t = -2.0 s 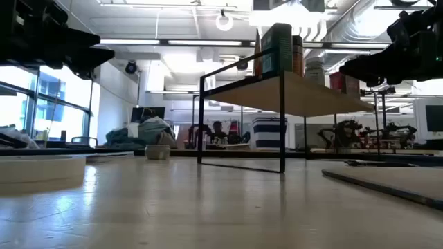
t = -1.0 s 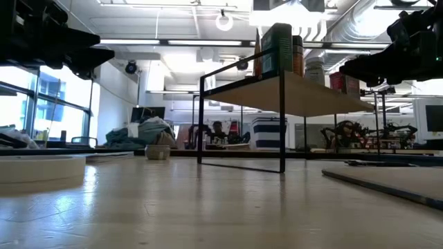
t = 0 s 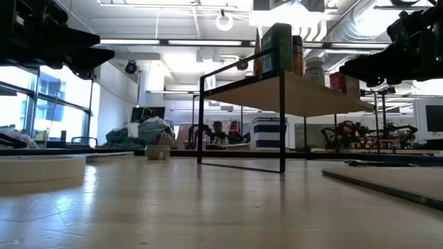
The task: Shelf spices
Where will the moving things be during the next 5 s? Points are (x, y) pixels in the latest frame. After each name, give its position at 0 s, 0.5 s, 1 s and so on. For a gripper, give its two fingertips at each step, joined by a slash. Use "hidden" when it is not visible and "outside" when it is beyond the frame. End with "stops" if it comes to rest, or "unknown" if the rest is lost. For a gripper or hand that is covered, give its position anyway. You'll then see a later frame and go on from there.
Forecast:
robot's left gripper: (115, 54)/(101, 41) (115, 54)/(101, 41) (115, 54)/(101, 41) (115, 54)/(101, 41) (115, 54)/(101, 41) (115, 53)/(102, 38) (116, 13)/outside outside (181, 3)/outside (181, 7)/outside (177, 22)/(184, 6)
robot's right gripper: (343, 67)/(338, 71) (343, 67)/(338, 71) (344, 51)/(339, 58) outside outside outside outside (369, 29)/(373, 30) (399, 83)/(399, 83) (390, 98)/(390, 98) (371, 99)/(371, 99)

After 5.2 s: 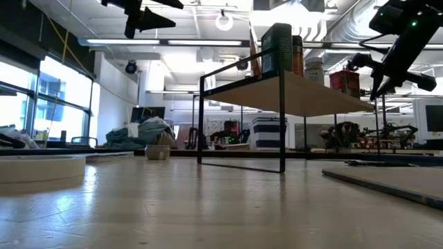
wooden shelf with black frame: (285, 104) (277, 102) (265, 100) (252, 98) (242, 95) (234, 92) (225, 91) (218, 91) (223, 91) (233, 91) (235, 92)
green spice tin: (277, 50) (263, 47) (243, 43) (210, 36) (181, 30) (156, 26) (140, 26) (126, 29) (123, 36) (129, 40) (131, 42)
orange taco mix packet: (256, 53) (244, 49) (227, 45) (202, 40) (185, 38) (172, 37) (157, 36) (149, 38) (149, 41) (155, 44) (157, 45)
orange spice jar with black lid: (294, 58) (283, 56) (267, 53) (245, 48) (226, 43) (210, 38) (195, 36) (184, 37) (182, 39) (187, 40) (187, 41)
small jar with green label: hidden hidden (267, 66) (257, 63) (247, 60) (239, 57) (230, 55) (227, 55) (232, 54) (241, 53) (242, 53)
white bagel sesame jar: (314, 73) (307, 72) (298, 69) (286, 65) (277, 60) (269, 56) (260, 54) (254, 53) (257, 49) (264, 47) (265, 47)
red smoked paprika tin: (345, 85) (339, 84) (333, 81) (324, 76) (319, 71) (315, 67) (307, 64) (303, 60) (310, 53) (319, 48) (319, 47)
small dark jar: hidden hidden hidden (290, 75) (288, 73) (285, 70) (280, 69) (280, 67) (291, 63) (302, 61) (303, 61)
robot's left gripper: (177, 24)/(184, 7) (174, 35)/(180, 12) (161, 27)/outside (140, 23)/outside (109, 47)/(116, 19) (107, 75)/(118, 62) (103, 87)/(114, 81) (105, 86)/(117, 82) (115, 92)/(126, 91) (122, 93)/(134, 94) (120, 88)/(130, 86)
robot's right gripper: (371, 101)/(371, 101) (363, 101)/(363, 101) (356, 98)/(356, 98) (349, 96)/(349, 96) (347, 91)/(347, 91) (344, 86)/(344, 86) (337, 84)/(337, 84) (335, 81)/(335, 81) (343, 75)/(343, 75) (356, 73)/(356, 73) (359, 78)/(359, 78)

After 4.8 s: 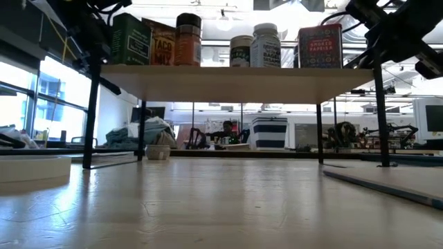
orange taco mix packet: (157, 45) (156, 45) (156, 45) (156, 45) (152, 39) (144, 23) (124, 17) (68, 53) (48, 110) (41, 125) (46, 122)
robot's left gripper: (121, 92)/(132, 91) (118, 82)/(128, 78) (128, 50)/(137, 36) (157, 3)/outside (158, 34)/(161, 19) (164, 49)/(166, 45) outside (65, 39)/(65, 39) (63, 93)/(63, 93) (54, 113)/(54, 113) (68, 98)/(68, 98)
robot's right gripper: (355, 76)/(355, 76) (366, 77)/(366, 77) (370, 72)/(370, 72) (371, 74)/(371, 74) (372, 75)/(372, 75) (372, 76)/(372, 76) (375, 78)/(375, 78) stops

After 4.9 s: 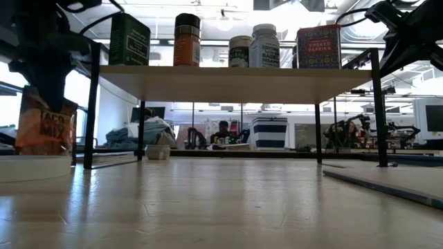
orange taco mix packet: (46, 126) (43, 108) (46, 124) stops
robot's left gripper: (59, 109)/(60, 109) (58, 87)/(59, 87) (53, 107)/(56, 106) (67, 87)/(74, 85) (93, 48)/(101, 43) (124, 3)/outside (131, 3)/outside (129, 20)/(135, 8) (134, 31)/(141, 22) (125, 35)/(134, 29) (131, 35)/(139, 29)
robot's right gripper: (374, 79)/(374, 79) (374, 79)/(374, 79) (374, 79)/(374, 79) (374, 79)/(374, 79) (374, 79)/(374, 79) (345, 42)/(349, 47) (340, 32)/(348, 47) (352, 31)/(360, 42) (352, 28)/(359, 40) stops

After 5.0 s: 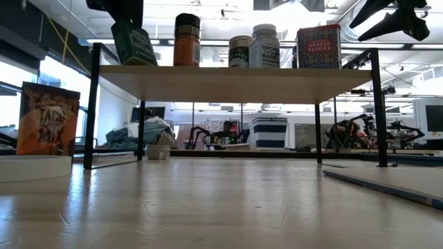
green spice tin: (134, 45) (141, 44) (143, 43) (144, 43) (144, 43) (144, 43) (144, 43) (140, 36) (110, 8) (38, 1) (9, 12)
robot's left gripper: (131, 35)/(139, 29) (139, 32)/(148, 24) (142, 33)/(151, 25) (141, 30)/(152, 14) (143, 32)/(157, 12) (144, 37)/(158, 18) (144, 48)/(159, 33) (142, 58)/(153, 50) (116, 2)/outside (33, 3)/outside outside
robot's right gripper: (350, 28)/(358, 39) (350, 28)/(358, 39) (350, 28)/(357, 39) (351, 30)/(358, 41) (351, 31)/(359, 41) (352, 32)/(360, 42) (352, 32)/(360, 42) (352, 32)/(359, 42) (349, 28)/(356, 38) outside outside/(304, 7)

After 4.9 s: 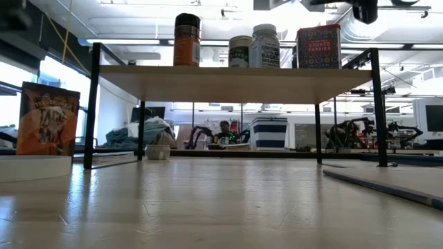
green spice tin: (7, 7) (16, 32) (16, 34) (13, 24) (9, 14) (15, 23) (21, 32) (20, 26) (20, 21) stops
robot's left gripper: outside outside outside outside outside/(16, 38) (7, 50)/(32, 36) (24, 48)/(49, 32) (37, 46)/(59, 28) stops
robot's right gripper: outside/(308, 4) outside/(299, 9) outside/(299, 8) outside outside/(297, 9) (310, 13)/(309, 23) (311, 5)/(307, 23) (312, 14)/(309, 31) (308, 16)/(304, 33) outside/(316, 10) (314, 18)/(309, 37)

